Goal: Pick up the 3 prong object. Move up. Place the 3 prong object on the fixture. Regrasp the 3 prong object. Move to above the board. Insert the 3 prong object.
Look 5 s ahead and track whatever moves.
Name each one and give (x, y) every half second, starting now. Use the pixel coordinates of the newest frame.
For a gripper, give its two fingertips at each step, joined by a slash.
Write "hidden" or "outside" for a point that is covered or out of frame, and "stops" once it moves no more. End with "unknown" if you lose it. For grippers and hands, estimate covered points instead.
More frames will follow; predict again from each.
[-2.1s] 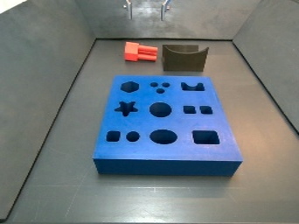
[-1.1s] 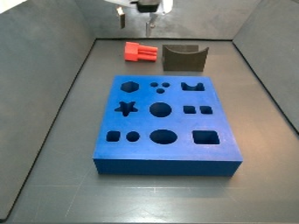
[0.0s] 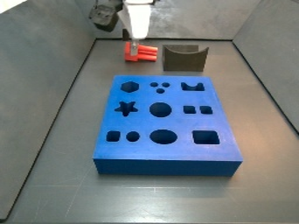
red three-prong object: (140, 52) (140, 52) (140, 53) (141, 54) (140, 54) (141, 53) (141, 49) (142, 38) (143, 23) (142, 9) (142, 0)
gripper: (134, 55)/(127, 43) (129, 62)/(131, 49) (127, 65)/(134, 53) (129, 62)/(132, 56) (128, 61)/(131, 56) (129, 60)/(132, 55) (129, 59)/(132, 53) (128, 46)/(132, 41) (128, 33)/(132, 28) (127, 16)/(131, 11) (127, 2)/outside

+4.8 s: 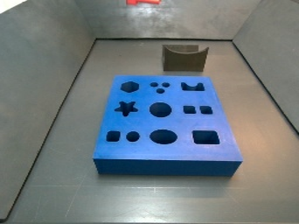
red three-prong object: (142, 0) (142, 0) hidden (160, 0) (168, 0) (179, 1) (187, 3) (186, 10) (184, 32) (186, 42) (185, 45)
gripper: (126, 5)/(130, 1) (135, 2)/outside (149, 2)/outside (162, 2)/outside (176, 4)/(163, 5) (190, 4)/(175, 8) (198, 5)/(183, 7) (195, 16)/(181, 16) (193, 40)/(180, 39) (195, 46)/(182, 45) (204, 43)/(175, 42)

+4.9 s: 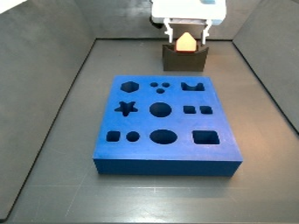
gripper: (203, 45)/(174, 45) (208, 25)/(177, 25) (213, 5)/(179, 5) (216, 1)/outside (215, 2)/outside (213, 2)/outside outside outside outside (203, 6)/(172, 4) (198, 29)/(170, 28)

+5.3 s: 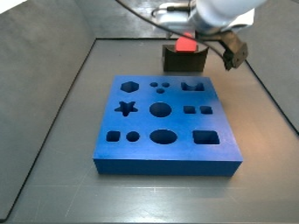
red three-prong object: (185, 45) (185, 45) (186, 38) hidden hidden hidden hidden hidden hidden hidden hidden
gripper: (197, 38)/(170, 39) (197, 50)/(170, 50) (190, 48)/(178, 49) (197, 20)/(185, 22) outside outside outside outside outside outside outside

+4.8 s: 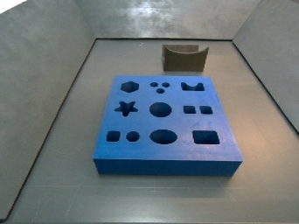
red three-prong object: hidden (144, 2) (144, 5) (143, 9) (142, 14) (148, 20) (156, 28) (157, 36) (158, 43) (158, 49) (154, 56)
gripper: outside outside outside (157, 2)/outside (156, 10)/(137, 3) (161, 16)/(143, 9) (169, 25)/(152, 20) (172, 45)/(158, 40) (170, 47)/(157, 41) (167, 51)/(155, 44) (161, 58)/(151, 51)

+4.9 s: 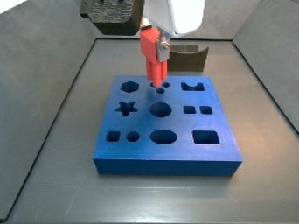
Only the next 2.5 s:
red three-prong object: (154, 56) (154, 59) (158, 61) (161, 63) (157, 68) (155, 78)
gripper: (161, 58)/(152, 50) (159, 62)/(151, 54) (163, 62)/(155, 54) (166, 65)/(157, 58) (162, 69)/(153, 61) (161, 79)/(152, 71)

